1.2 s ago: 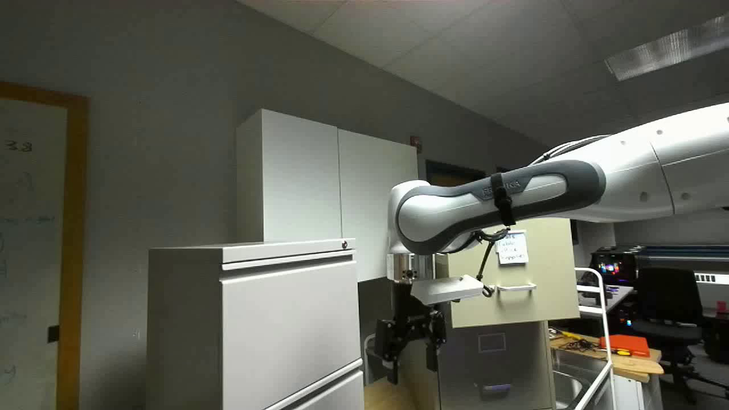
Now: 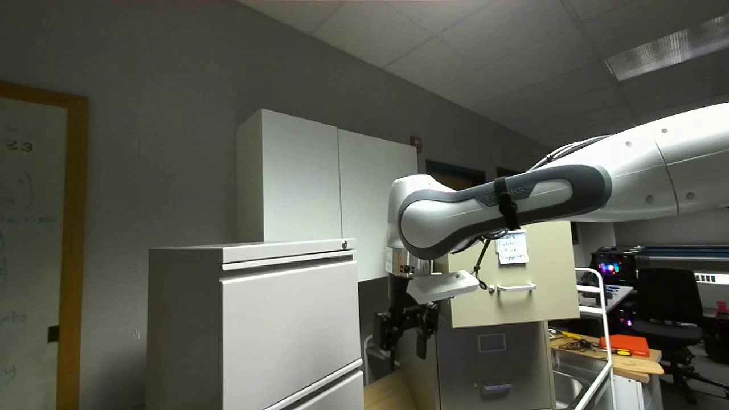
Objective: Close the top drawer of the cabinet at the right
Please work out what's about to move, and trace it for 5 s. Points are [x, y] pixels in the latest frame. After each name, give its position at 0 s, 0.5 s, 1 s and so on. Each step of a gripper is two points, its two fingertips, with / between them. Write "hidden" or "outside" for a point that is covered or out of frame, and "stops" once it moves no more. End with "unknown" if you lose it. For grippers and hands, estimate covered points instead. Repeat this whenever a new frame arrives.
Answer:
beige filing cabinet drawer with paper note: [508, 265] [508, 265] [508, 265] [508, 265] [507, 265] [505, 264] [503, 263] [499, 262] [493, 259] [488, 257] [485, 256]
gripper: [422, 356]/[391, 366] [423, 337]/[413, 339] [438, 310]/[438, 310] [452, 295]/[452, 295] [467, 287]/[467, 287] [467, 286]/[466, 286] [463, 284]/[463, 284] [455, 281]/[455, 281] [450, 279]/[450, 279] [446, 278]/[446, 278] [443, 276]/[443, 276]

